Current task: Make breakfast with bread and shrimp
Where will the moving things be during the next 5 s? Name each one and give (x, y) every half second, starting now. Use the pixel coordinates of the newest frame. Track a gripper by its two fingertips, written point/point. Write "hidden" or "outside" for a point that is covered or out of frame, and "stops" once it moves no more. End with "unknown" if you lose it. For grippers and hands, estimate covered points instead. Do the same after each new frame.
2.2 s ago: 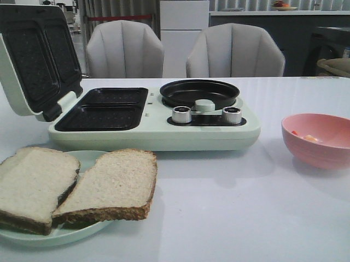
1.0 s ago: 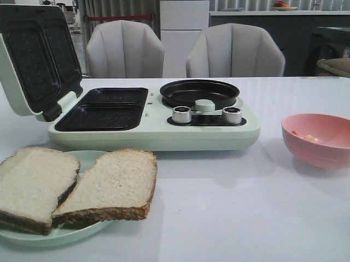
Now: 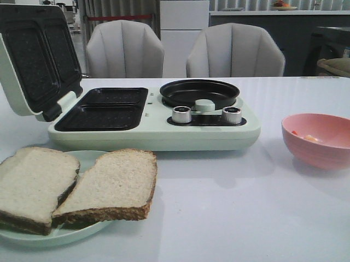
pale bread slice: (32, 188) (32, 188) (32, 188) (32, 188) (32, 188) (32, 188) (32, 188) (33, 188) (37, 159) (59, 88) (89, 57)
robot's left gripper: outside outside outside outside outside outside outside outside outside (2, 60)/outside (68, 30)/(68, 41)

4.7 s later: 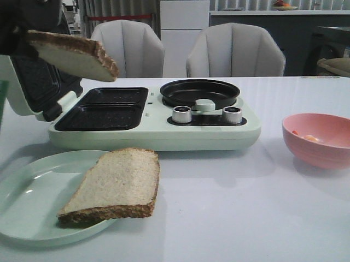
pale bread slice: (72, 55) (100, 58) (115, 70) (112, 85) (112, 90) (110, 92) stops
robot's left gripper: (30, 40)/(29, 53) (77, 35)/(78, 45) (102, 70)/(102, 77) (93, 83)/(94, 91) (92, 78)/(96, 106) (87, 34)/(104, 64) outside outside outside stops

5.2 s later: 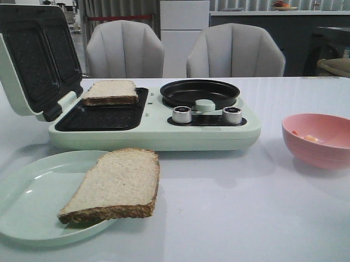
brown-crusted bread slice: (115, 186) (115, 186) (115, 186) (115, 186) (115, 186) (111, 188) (90, 131) (100, 78) (103, 103) (106, 108) (106, 109)
robot's right gripper: outside outside (309, 112)/outside (183, 142)/(219, 163) (146, 166)/(174, 189) (140, 165)/(151, 175) (114, 95)/(123, 106) (117, 53)/(125, 62) (113, 75)/(133, 93) (126, 46)/(155, 60) outside/(222, 1)

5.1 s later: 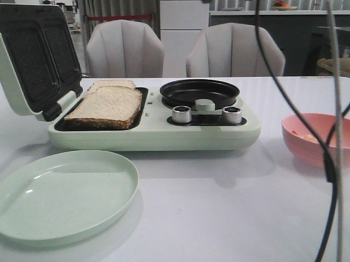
mint green sandwich maker lid: (37, 60) (37, 60) (37, 60) (37, 60) (37, 60) (37, 60) (37, 60) (37, 60) (44, 59) (69, 70) (104, 96)
robot's left gripper: outside outside outside outside outside outside outside outside outside/(7, 14) (74, 35)/(83, 15) (134, 88)/(148, 73)

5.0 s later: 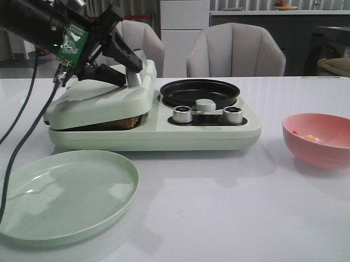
robot's left gripper: (134, 87)/(147, 73) (123, 73)/(138, 62) outside outside outside stops

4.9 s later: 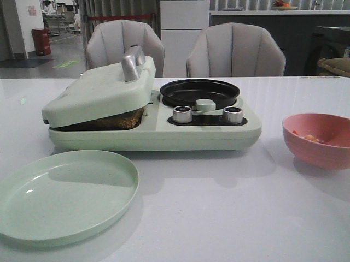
pink bowl: (323, 141) (323, 141) (318, 120) (288, 65) (237, 29) (204, 50) (200, 51) (212, 40) (231, 25) (287, 48) (309, 116)
orange shrimp: (304, 139) (304, 139) hidden (274, 73) (223, 45) (197, 74) hidden hidden (196, 102) stops
orange shrimp: hidden hidden hidden hidden (238, 52) (215, 75) (214, 87) (215, 94) (213, 98) stops
robot's right gripper: outside outside (344, 138)/outside (316, 61)/(327, 63) outside (219, 37)/(226, 31) (211, 35)/(218, 26) (236, 20)/(246, 16) (235, 29)/(245, 31) (316, 50)/(328, 52) (340, 127)/outside

